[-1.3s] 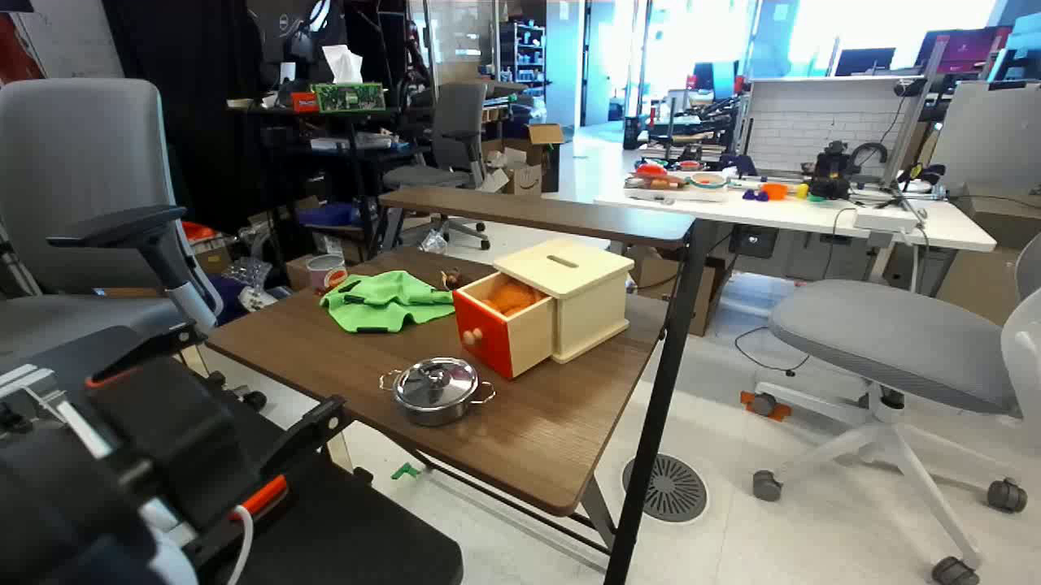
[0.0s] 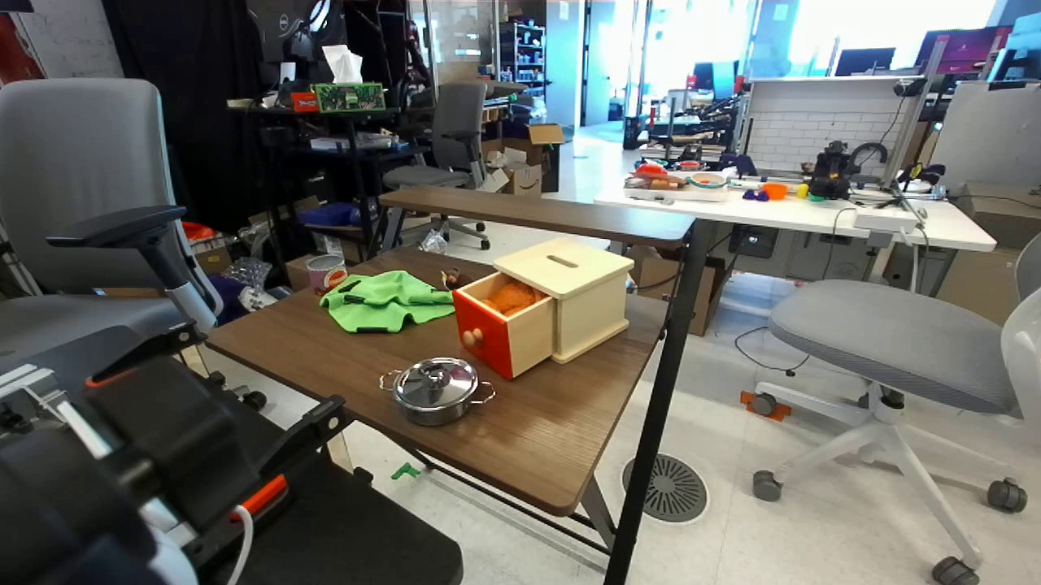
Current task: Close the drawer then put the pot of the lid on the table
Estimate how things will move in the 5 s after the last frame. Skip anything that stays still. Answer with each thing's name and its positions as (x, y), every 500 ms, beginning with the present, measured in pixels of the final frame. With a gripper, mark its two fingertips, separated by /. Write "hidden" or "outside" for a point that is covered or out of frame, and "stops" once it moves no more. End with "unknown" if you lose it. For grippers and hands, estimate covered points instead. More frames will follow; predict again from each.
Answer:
red-fronted wooden drawer: (506, 322) (506, 322) (506, 322) (506, 322) (506, 322) (506, 322) (506, 322) (512, 320) (529, 312) (545, 304) (549, 303)
gripper: outside outside (56, 113)/(84, 108) (204, 192)/(222, 183) (336, 246)/(326, 234) (422, 301)/(401, 282) (457, 337)/(435, 317) (475, 338)/(453, 317) (494, 325)/(473, 303) (521, 323)/(501, 299) (531, 325)/(511, 301)

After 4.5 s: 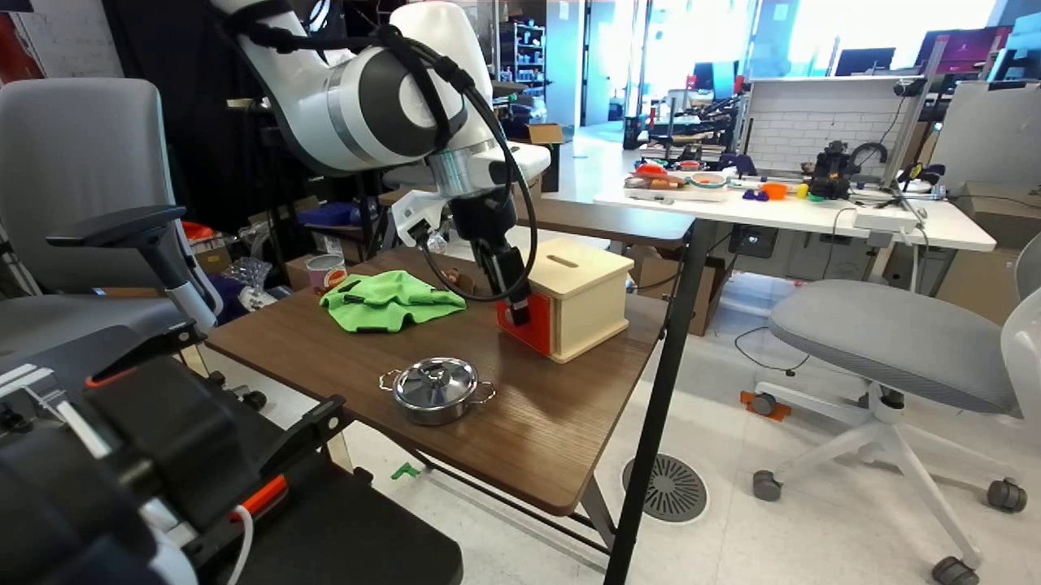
steel pot lid: (436, 382) (436, 382) (436, 382) (436, 382) (436, 382) (436, 382) (438, 381) (440, 372) (412, 354) (362, 325) (341, 326)
gripper: (523, 323)/(502, 299) (531, 325)/(510, 302) (499, 336)/(474, 314) (441, 330)/(414, 304) (435, 361)/(411, 325) (443, 385)/(422, 347) (452, 398)/(435, 365) (455, 376)/(448, 364) (428, 362)/(423, 355) (374, 313)/(370, 307) (333, 328)/(330, 323)

